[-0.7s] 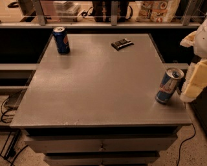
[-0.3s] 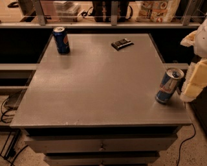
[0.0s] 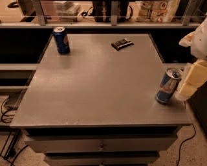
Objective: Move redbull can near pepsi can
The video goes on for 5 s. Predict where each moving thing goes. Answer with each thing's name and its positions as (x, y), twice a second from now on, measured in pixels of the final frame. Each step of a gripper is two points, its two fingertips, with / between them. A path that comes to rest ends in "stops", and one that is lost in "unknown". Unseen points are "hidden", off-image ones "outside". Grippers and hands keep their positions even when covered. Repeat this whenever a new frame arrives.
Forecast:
red bull can: (169, 86) (169, 86) (167, 84) (165, 80) (162, 77) (143, 62) (135, 56) (127, 52) (111, 46) (97, 42) (86, 41)
robot gripper: (180, 98)/(180, 43) (174, 99)/(176, 49) (169, 95)/(172, 56) (165, 87)/(167, 64) (162, 80)/(163, 71) (142, 65)/(144, 57) (133, 59)/(135, 51) (125, 55)/(128, 48) (110, 48)/(112, 42) (96, 44)/(98, 38) (85, 43)/(87, 37)

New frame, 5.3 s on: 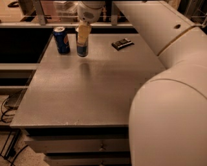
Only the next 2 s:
red bull can: (82, 41) (78, 42) (76, 43) (74, 43) (72, 44)
robot gripper: (81, 43)/(83, 38) (77, 44)/(79, 39) (74, 46)/(76, 40) (72, 48)/(75, 39) (68, 53)/(75, 35)

